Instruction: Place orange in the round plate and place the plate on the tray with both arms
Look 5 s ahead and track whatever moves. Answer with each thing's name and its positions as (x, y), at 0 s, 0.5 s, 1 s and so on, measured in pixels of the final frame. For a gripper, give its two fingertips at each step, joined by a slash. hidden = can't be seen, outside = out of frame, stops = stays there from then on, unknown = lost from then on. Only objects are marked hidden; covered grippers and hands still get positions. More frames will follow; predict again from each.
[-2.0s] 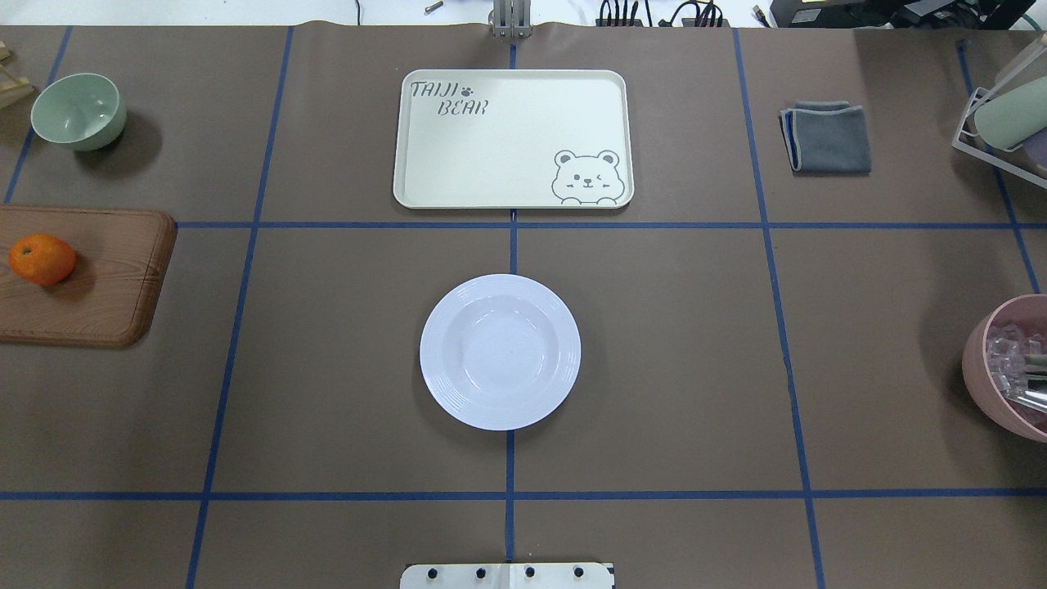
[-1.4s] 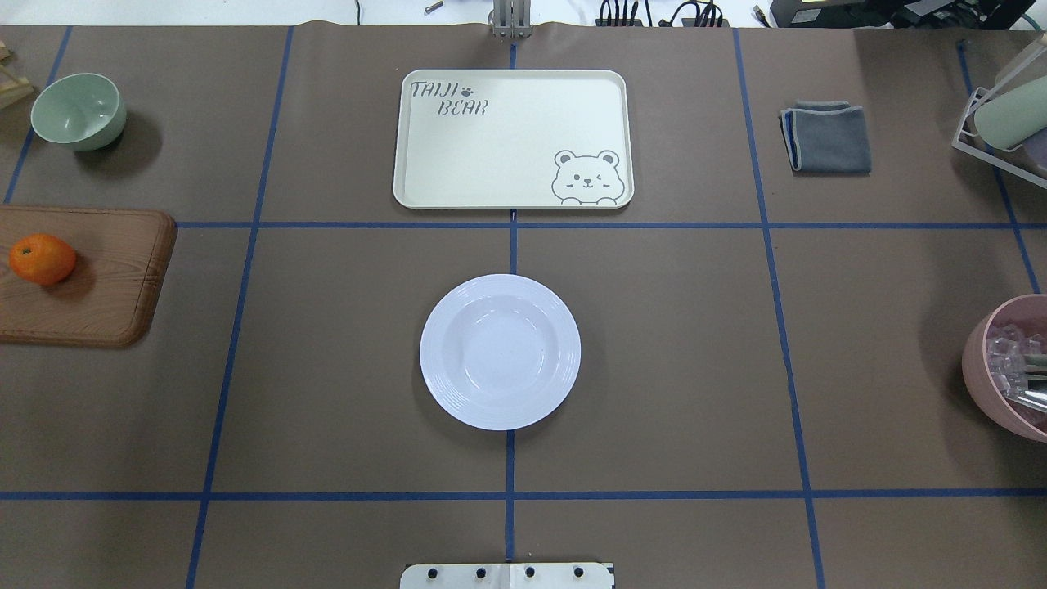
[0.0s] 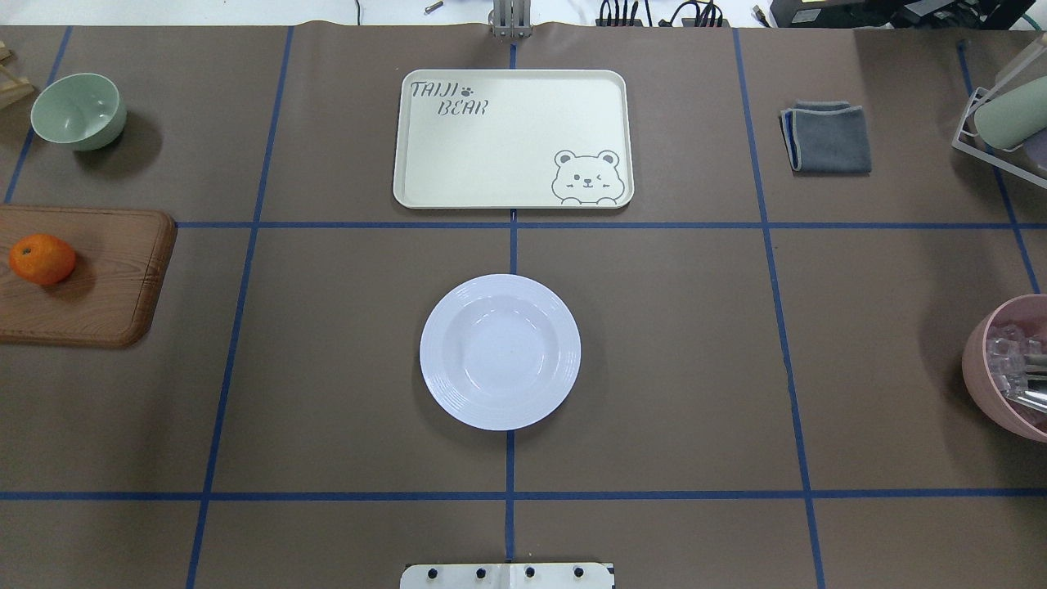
orange: (43, 260) (43, 260) (43, 260) (43, 260) (43, 260) (43, 260) (43, 260) (43, 260) (49, 257) (74, 238) (220, 226)
robot's left gripper: outside outside outside outside/(24, 216) outside/(53, 233) (2, 248)/(63, 245) (14, 255)/(73, 254) (24, 257)/(82, 256) (40, 257)/(84, 257) (64, 229)/(110, 227) (183, 186)/(234, 176)

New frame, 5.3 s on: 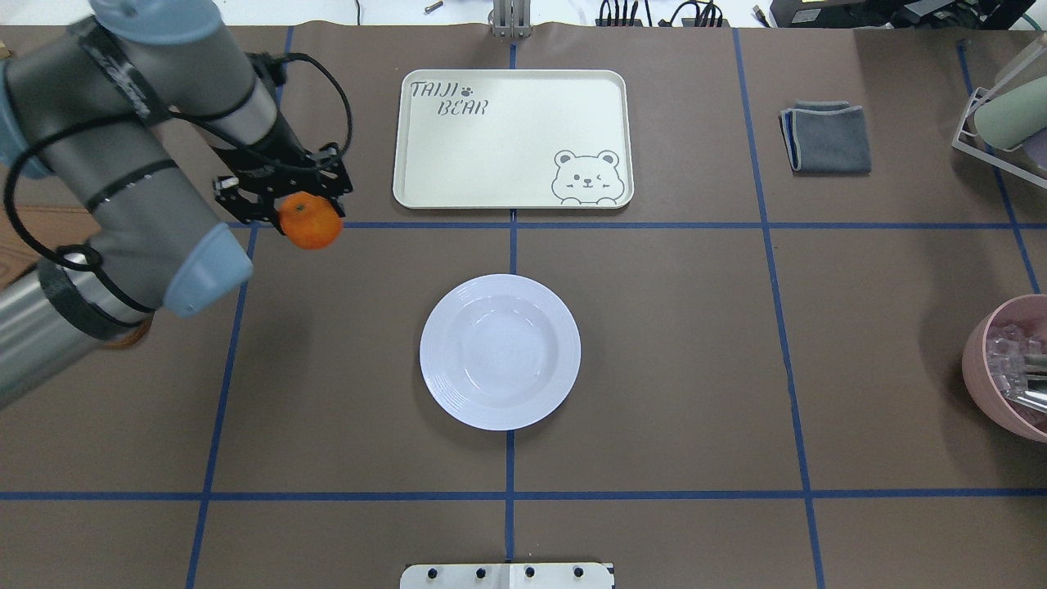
orange: (309, 219) (448, 324) (484, 339) (489, 343) stops
robot's left gripper: (296, 231)/(346, 216) (428, 334)/(475, 316) (464, 345)/(509, 326) (461, 340)/(516, 318) (441, 309)/(504, 283) (375, 272)/(442, 249) (330, 245)/(397, 222) (272, 210)/(339, 187) (206, 164)/(277, 150) (180, 151)/(253, 141) (174, 148)/(247, 138)
robot's right gripper: outside outside outside outside outside (989, 190)/outside (790, 206)/(852, 225) (667, 261)/(718, 287) (599, 303)/(641, 326) (567, 306)/(607, 330) (560, 320)/(599, 343)

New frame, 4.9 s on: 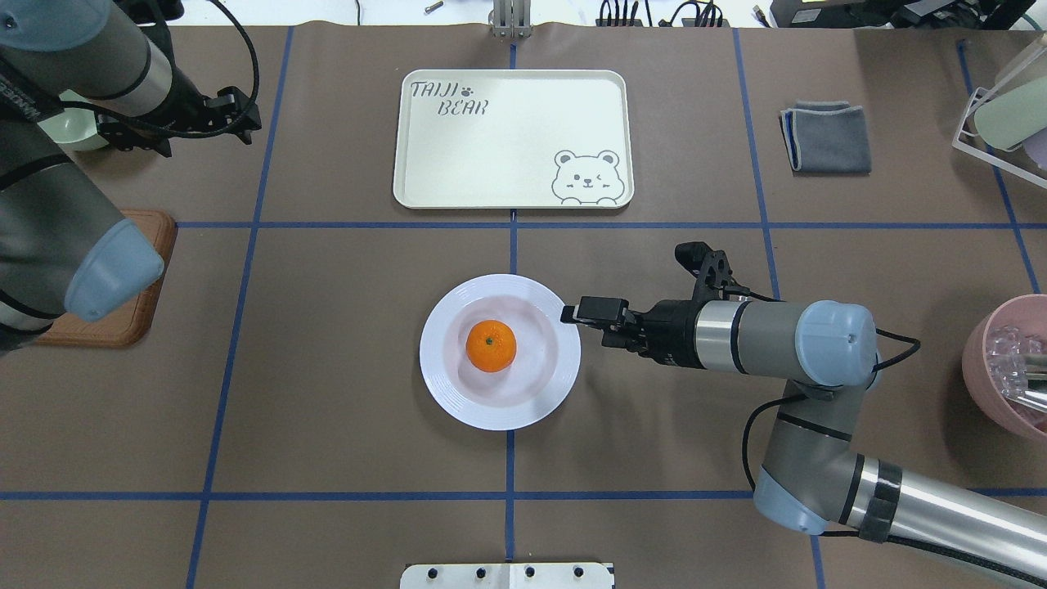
orange: (491, 345) (491, 345) (491, 345) (490, 345) (486, 345) (485, 345) (483, 344) (478, 342) (463, 338) (449, 333) (430, 319)
white round plate: (501, 352) (501, 352) (501, 352) (500, 352) (496, 352) (494, 351) (493, 351) (488, 349) (472, 345) (459, 340) (441, 328)
robot's right gripper: (561, 317)/(600, 340) (555, 325)/(593, 347) (542, 329)/(581, 352) (529, 334)/(568, 357) (519, 334)/(559, 357) (515, 333)/(554, 357) (515, 332)/(554, 356) (509, 331)/(549, 355) (497, 326)/(533, 351) (489, 322)/(512, 340) (484, 317)/(487, 319)

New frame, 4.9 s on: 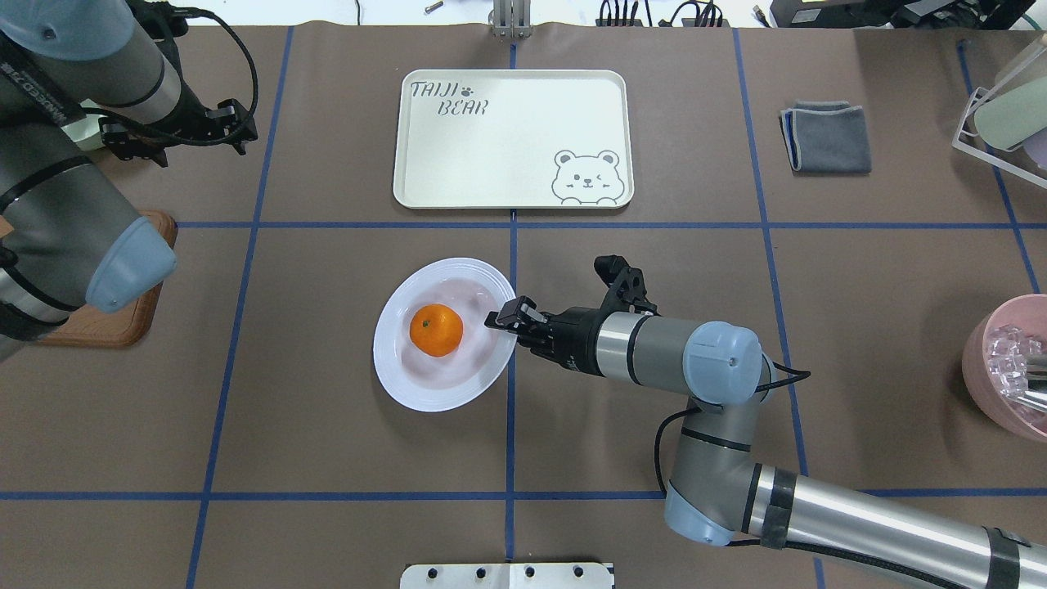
orange: (435, 329) (412, 286) (437, 191) (464, 109) (476, 104) (489, 100) (498, 102) stops
white round plate: (445, 334) (427, 307) (451, 213) (477, 129) (487, 121) (497, 114) (505, 121) stops
robot's left gripper: (173, 159)/(244, 149) (172, 159)/(243, 150) (173, 161)/(244, 151) (177, 161)/(246, 152) (178, 162)/(247, 153) (180, 163)/(248, 154) (180, 161)/(248, 152) (180, 159)/(249, 150) (152, 145)/(223, 146) (28, 124)/(101, 135) outside
robot's right gripper: (485, 316)/(493, 324) (479, 306)/(481, 309) (485, 242)/(487, 245) (525, 130)/(527, 134) (534, 107)/(536, 110) (536, 118)/(538, 121) (546, 138)/(566, 161) (602, 153)/(653, 177) (750, 141)/(810, 149) (963, 141)/(1029, 132) outside

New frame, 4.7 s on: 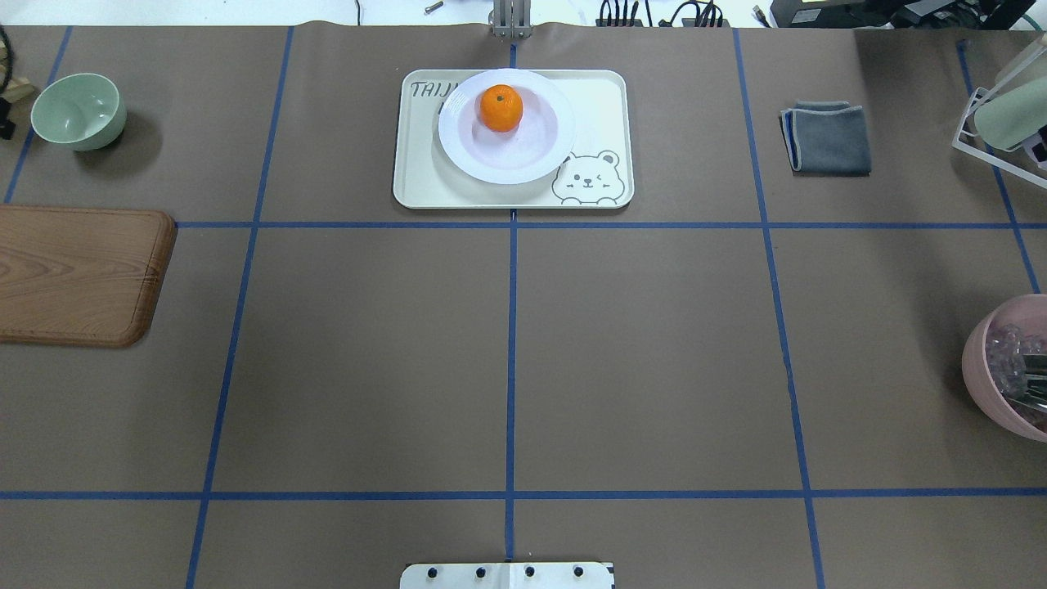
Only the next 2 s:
robot's left gripper: outside/(9, 135) outside outside stops
robot's right gripper: (1045, 158)/outside outside outside outside outside

